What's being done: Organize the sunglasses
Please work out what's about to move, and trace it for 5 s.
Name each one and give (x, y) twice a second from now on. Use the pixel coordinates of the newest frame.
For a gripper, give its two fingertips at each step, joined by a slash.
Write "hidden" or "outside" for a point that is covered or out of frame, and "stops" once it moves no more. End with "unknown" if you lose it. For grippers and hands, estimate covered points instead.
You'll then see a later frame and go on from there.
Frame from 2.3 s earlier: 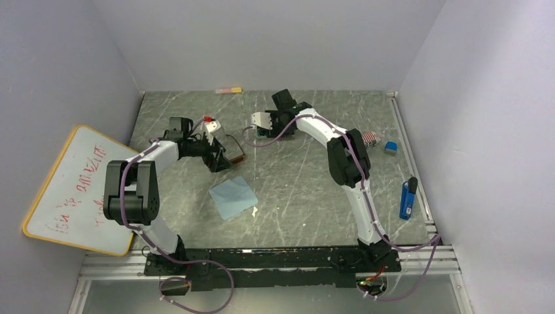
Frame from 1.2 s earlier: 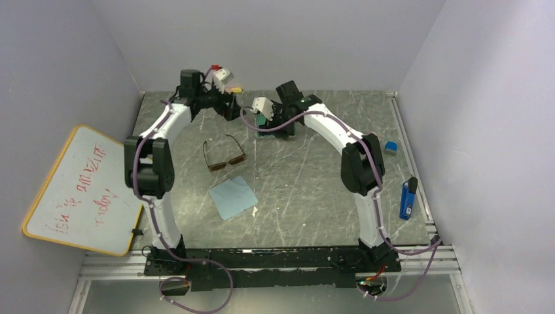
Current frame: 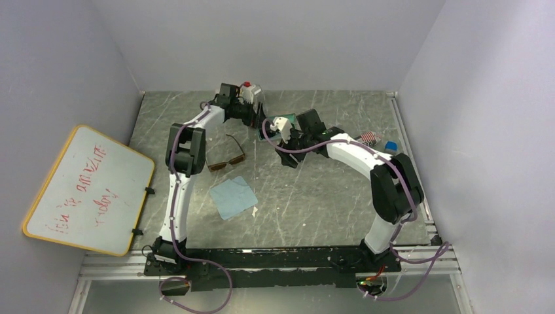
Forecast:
robot's left gripper: (264, 124)/(273, 128) (266, 122)/(274, 127) (270, 124)/(279, 129) (268, 112)/(279, 118) (270, 121)/(279, 126) (273, 123)/(278, 126) (275, 125)/(277, 126) (276, 125)/(279, 127) stops
robot's right gripper: (283, 163)/(289, 151) (283, 161)/(290, 151) (287, 152)/(291, 147) (292, 146)/(293, 146) stops

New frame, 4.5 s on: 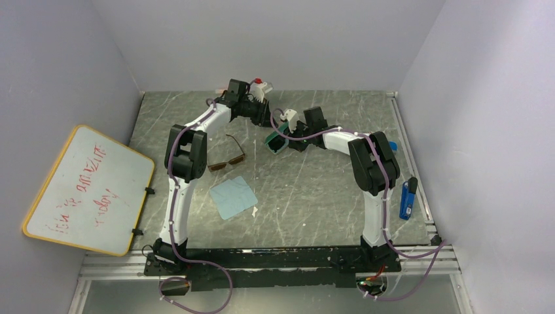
robot's left gripper: (277, 126)/(278, 127) (278, 128)/(280, 129) (281, 132)/(283, 133) (282, 141)/(286, 144) (272, 130)/(284, 141) (276, 130)/(287, 145) (269, 131)/(281, 146) (266, 128)/(277, 144) (261, 121)/(273, 137) stops
robot's right gripper: (288, 147)/(289, 146) (288, 147)/(289, 146) (288, 147)/(289, 146) (289, 147)/(291, 145) (295, 138)/(307, 118) (307, 137)/(323, 116) (311, 137)/(328, 117) (326, 134)/(347, 115) (340, 137)/(359, 118) (350, 150)/(363, 129) (360, 153)/(363, 130)

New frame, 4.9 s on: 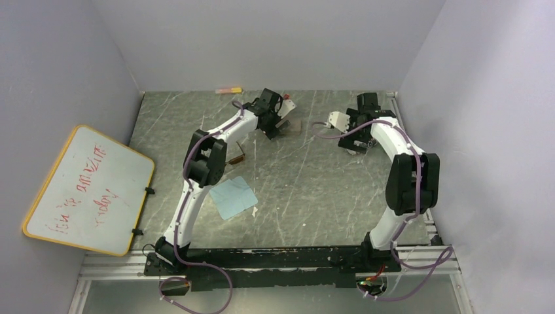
flag-print glasses case: (362, 142) (362, 142) (362, 142) hidden hidden (304, 169) (305, 170) (304, 170) (300, 170) stops
robot's left gripper: (261, 119)/(273, 135) (254, 128)/(267, 144) (252, 132)/(266, 148) (254, 133)/(267, 148) (258, 131)/(271, 141) (263, 136)/(276, 146) (279, 163)/(287, 170) (284, 166)/(289, 173) (285, 173)/(291, 180) stops
robot's right gripper: (358, 149)/(364, 127) (364, 151)/(361, 131) (363, 154)/(360, 138) (346, 151)/(344, 137) (314, 164)/(312, 147) (303, 175)/(300, 162) (303, 178)/(302, 165) (303, 182)/(300, 172) (297, 181)/(295, 171) (297, 180)/(295, 165) (309, 154)/(316, 133)

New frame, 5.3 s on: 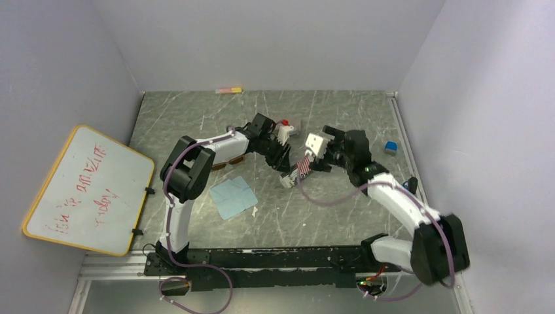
flag-print glasses case: (297, 173) (298, 173) (299, 173) (297, 169) (286, 154) (277, 149) (280, 163) (281, 162) (280, 155) stops
robot's left gripper: (288, 169)/(291, 173) (289, 167)/(297, 177) (288, 168)/(299, 179) (290, 173)/(299, 185) (287, 168)/(293, 178) (267, 149)/(272, 163) (274, 167)/(272, 175) (276, 165)/(272, 172) (273, 154)/(273, 162) stops
robot's right gripper: (316, 156)/(325, 132) (314, 167)/(327, 153) (329, 146)/(348, 133) (334, 142)/(354, 130) (327, 146)/(346, 138) (317, 128)/(333, 127) (312, 131)/(325, 134) (300, 146)/(308, 145) (298, 155)/(299, 151) (294, 151)/(292, 155) (293, 150)/(291, 155)

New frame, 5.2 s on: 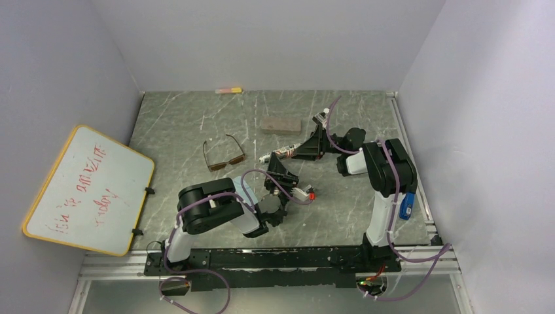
flag-print glasses case: (282, 153) (285, 150) (295, 144) (298, 151) (295, 171) (293, 190) (305, 199) (303, 203) (301, 202) (293, 210) (291, 213)
robot's left gripper: (275, 153)/(273, 160) (273, 150)/(275, 161) (281, 140)/(290, 164) (266, 135)/(279, 158) (258, 123)/(274, 145) (280, 139)/(286, 164) (250, 131)/(261, 151) (251, 137)/(261, 157) stops
robot's right gripper: (293, 151)/(291, 155) (295, 151)/(293, 154) (308, 142)/(306, 143) (324, 136)/(321, 140) (319, 127)/(325, 118) (305, 158)/(307, 143) (310, 171)/(310, 149) (311, 195)/(307, 173) (314, 208)/(311, 187) (313, 211)/(310, 192) (310, 212)/(305, 194)

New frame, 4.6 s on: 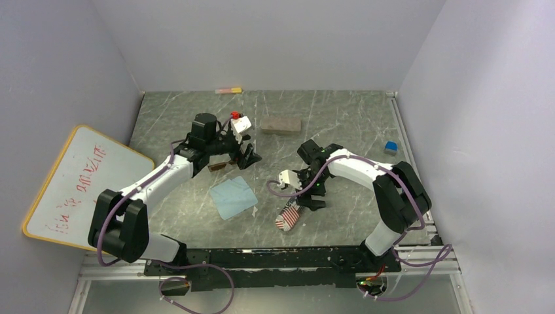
flag-print glasses case: (291, 212) (291, 213) (290, 213) hidden hidden hidden (291, 156) (293, 143) (292, 145) (292, 147) (292, 151)
robot's left gripper: (251, 139)/(261, 158) (251, 139)/(261, 158) (241, 134)/(253, 152) (239, 134)/(251, 151) (239, 134)/(251, 151) (239, 128)/(250, 146) (250, 121)/(255, 142) (273, 146)/(269, 168) (282, 152)/(280, 174) (287, 154)/(285, 175) (286, 159)/(286, 173)
robot's right gripper: (312, 210)/(309, 191) (310, 213)/(305, 193) (310, 208)/(297, 187) (304, 216)/(288, 198) (305, 214)/(291, 201) (296, 208)/(287, 194) (282, 171)/(283, 152) (286, 156)/(288, 139) (286, 161)/(287, 144) (283, 164)/(284, 147) (285, 170)/(285, 147)

